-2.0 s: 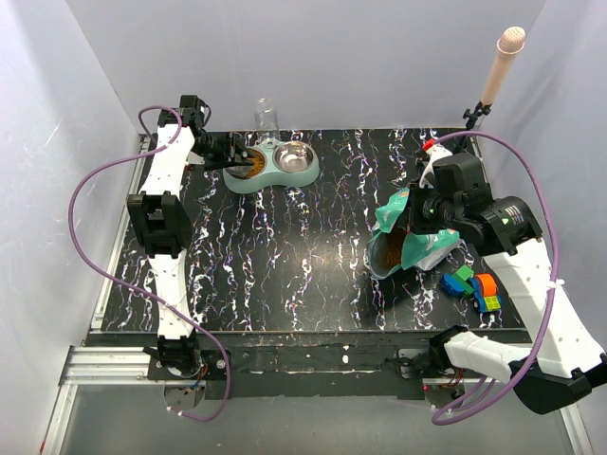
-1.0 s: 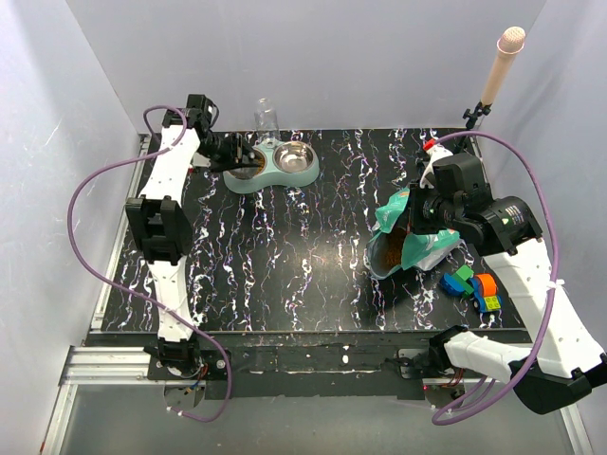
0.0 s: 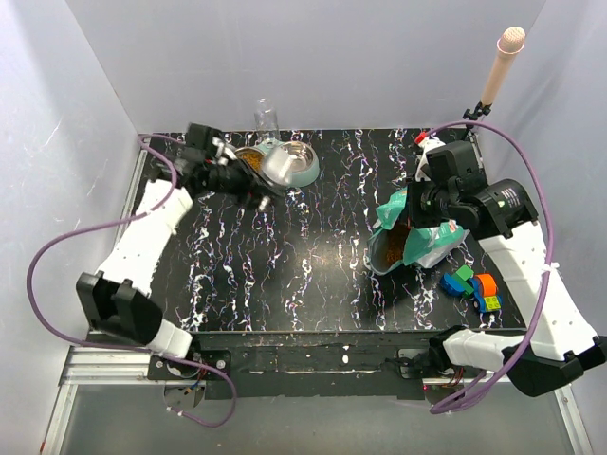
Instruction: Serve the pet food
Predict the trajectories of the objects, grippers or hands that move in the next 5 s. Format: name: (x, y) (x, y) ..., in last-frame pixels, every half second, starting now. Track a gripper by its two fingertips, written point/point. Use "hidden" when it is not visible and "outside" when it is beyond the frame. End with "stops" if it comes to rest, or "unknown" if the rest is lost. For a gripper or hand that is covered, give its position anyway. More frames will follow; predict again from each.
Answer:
metal scoop: (273, 173) (336, 243) (351, 265) (366, 261) (375, 259) (384, 258) hidden hidden hidden hidden (377, 262)
green pet food bag: (416, 232) (416, 234) (416, 233) (413, 236) (412, 241) (412, 246) (413, 241) (414, 234) (418, 232) stops
robot's left gripper: (281, 202)/(284, 198) (329, 293)/(333, 291) (340, 302)/(345, 299) (362, 294)/(367, 291) (362, 288)/(366, 284) (390, 288)/(393, 285) (375, 292)/(378, 290) (379, 279)/(382, 277) (383, 276)/(386, 273) (379, 280)/(382, 277) (372, 285)/(374, 282)
robot's right gripper: (402, 218)/(402, 218) (395, 223)/(395, 223) (388, 218)/(388, 218) (380, 230)/(380, 230) (365, 239)/(365, 239) (374, 252)/(374, 252) (360, 234)/(360, 234) (367, 267)/(391, 253) (369, 248)/(382, 243) (378, 244)/(378, 244) (398, 231)/(398, 231)

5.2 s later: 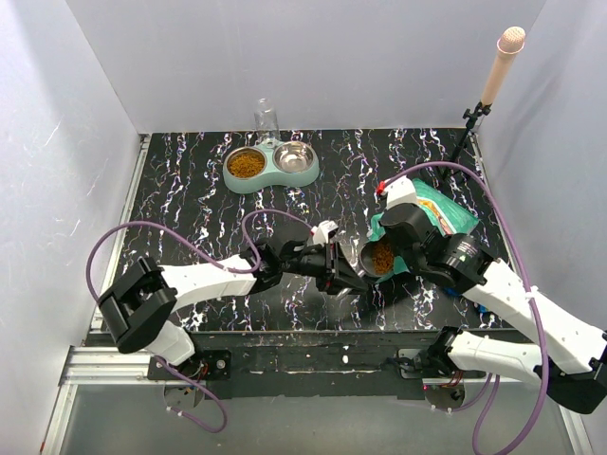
metal scoop: (377, 262) (378, 260) (375, 257) (352, 253) (322, 209) (290, 169) (287, 164) (287, 159) (293, 160) stops
robot's left gripper: (365, 290)/(367, 287) (371, 288)/(373, 284) (362, 283)/(363, 280) (339, 288)/(340, 284) (321, 258)/(322, 254) (297, 198)/(297, 193) (293, 183)/(293, 178) (294, 168)/(293, 163) (302, 167)/(302, 162) (306, 160)/(305, 156) (311, 158)/(310, 153)
robot's right gripper: (400, 228)/(400, 228) (402, 225)/(402, 225) (405, 222)/(405, 222) (411, 216)/(411, 216) (416, 216)/(416, 216) (415, 222)/(415, 222) (413, 224)/(413, 224) stops

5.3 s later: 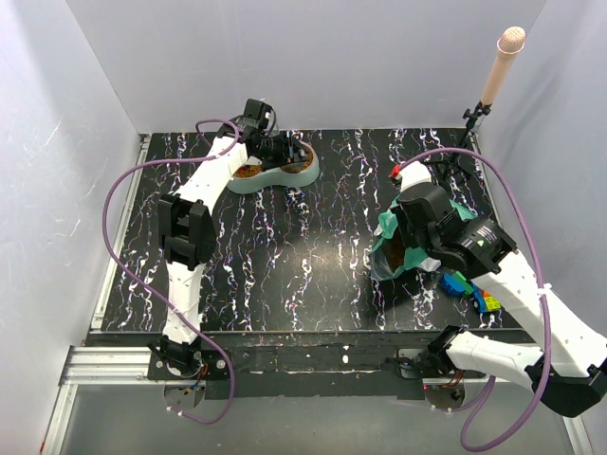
metal scoop: (292, 156) (292, 187) (292, 226) (305, 239) (319, 251) (324, 262) (324, 265) (347, 257) (360, 254) (368, 249) (361, 244)
green pet food bag: (420, 237) (410, 234) (398, 232) (392, 237) (385, 243) (377, 248) (371, 248) (378, 237) (387, 231) (397, 225) (393, 222)
robot's left gripper: (309, 160)/(308, 155) (304, 186)/(305, 181) (286, 260)/(287, 256) (301, 291)/(303, 287) (322, 284)/(326, 280) (315, 288)/(319, 284) (317, 291)/(321, 287) (352, 281)/(355, 277) (360, 281)/(362, 277) (371, 274)/(372, 271) (357, 269)/(358, 266)
robot's right gripper: (407, 225)/(407, 225) (401, 221)/(401, 221) (379, 216)/(379, 216) (362, 220)/(362, 220) (352, 232)/(352, 232) (330, 242)/(330, 242) (325, 247)/(325, 247) (347, 246)/(347, 246) (362, 243)/(362, 243) (372, 236)/(372, 236) (374, 217)/(374, 217)

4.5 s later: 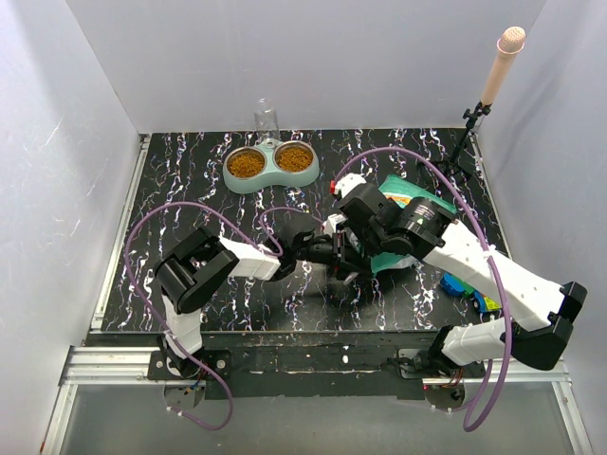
metal scoop: (369, 249) (362, 243) (356, 250) (356, 251) (357, 250) (363, 246) (352, 245) (349, 248) (347, 252) (355, 245) (363, 239)
green pet food bag: (397, 226) (393, 222) (393, 222) (387, 225) (381, 229) (388, 222) (385, 223) (383, 223) (382, 223) (380, 222) (386, 219)
robot's left gripper: (371, 275)/(373, 271) (359, 268)/(360, 265) (344, 279)/(345, 276) (339, 275)/(341, 269) (358, 272)/(360, 268) (363, 267)/(365, 263) (346, 271)/(347, 267) (333, 279)/(333, 276) (338, 274)/(339, 269) (369, 262)/(371, 257) (367, 257)/(367, 253)
robot's right gripper: (372, 237)/(372, 237) (373, 219)/(373, 219) (373, 217)/(373, 217) (351, 232)/(351, 232) (348, 244)/(348, 244) (362, 234)/(362, 234) (364, 220)/(364, 220) (366, 215)/(366, 215) (363, 221)/(363, 221) (360, 236)/(360, 236) (365, 226)/(365, 226)

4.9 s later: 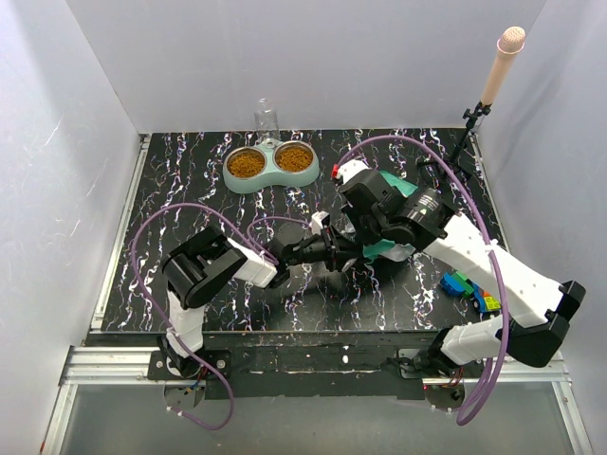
metal scoop: (365, 239) (357, 241) (348, 241) (339, 243) (333, 230) (320, 203) (274, 164) (249, 181) (249, 175) (246, 169) (244, 166)
green pet food bag: (386, 217) (386, 223) (384, 224) (389, 219) (392, 220) (393, 221) (394, 225) (393, 227) stops
robot's left gripper: (369, 257)/(369, 253) (356, 260)/(357, 256) (341, 267)/(341, 263) (324, 280)/(324, 276) (322, 271)/(320, 268) (320, 234)/(318, 231) (281, 192)/(280, 187) (258, 201)/(257, 196) (258, 189)/(257, 184) (257, 179)/(256, 174) (256, 164)/(254, 160)
robot's right gripper: (364, 229)/(364, 229) (365, 218)/(365, 218) (369, 210)/(369, 210) (376, 202)/(376, 202) (385, 202)/(385, 202) (387, 205)/(387, 205) (394, 213)/(394, 213) (391, 222)/(391, 222) stops

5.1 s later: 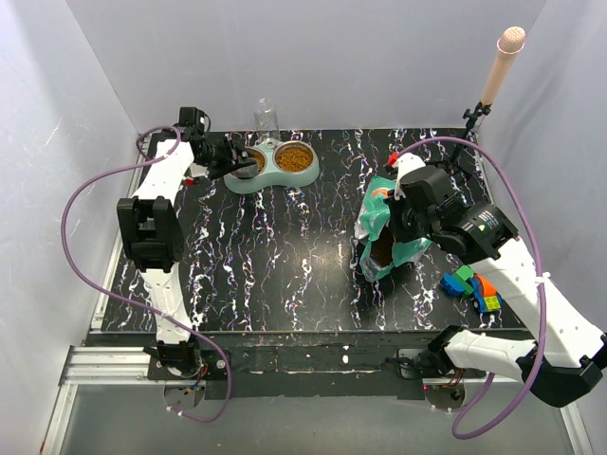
metal scoop: (244, 166) (240, 171) (236, 176) (235, 200) (237, 245) (236, 248) (233, 253) stops
green pet food bag: (393, 229) (392, 229) (392, 229) (391, 229) (390, 231) (386, 236) (378, 243) (370, 247) (364, 250) (360, 253) (356, 258)
robot's left gripper: (255, 162)/(254, 158) (251, 151)/(249, 147) (251, 153)/(250, 148) (235, 225)/(237, 220) (236, 263)/(239, 259) (229, 284)/(241, 265) (220, 278)/(234, 258) (302, 274)/(319, 273) (297, 251)/(318, 252) (308, 252)/(325, 252) (297, 242)/(298, 242)
robot's right gripper: (391, 224)/(391, 224) (390, 225)/(390, 225) (390, 225)/(390, 225) (388, 224)/(388, 224) (385, 231)/(385, 231) (376, 238)/(376, 238) (361, 242)/(361, 242) (333, 242)/(333, 242) (330, 246)/(330, 246) (325, 245)/(325, 245) (317, 251)/(330, 240)

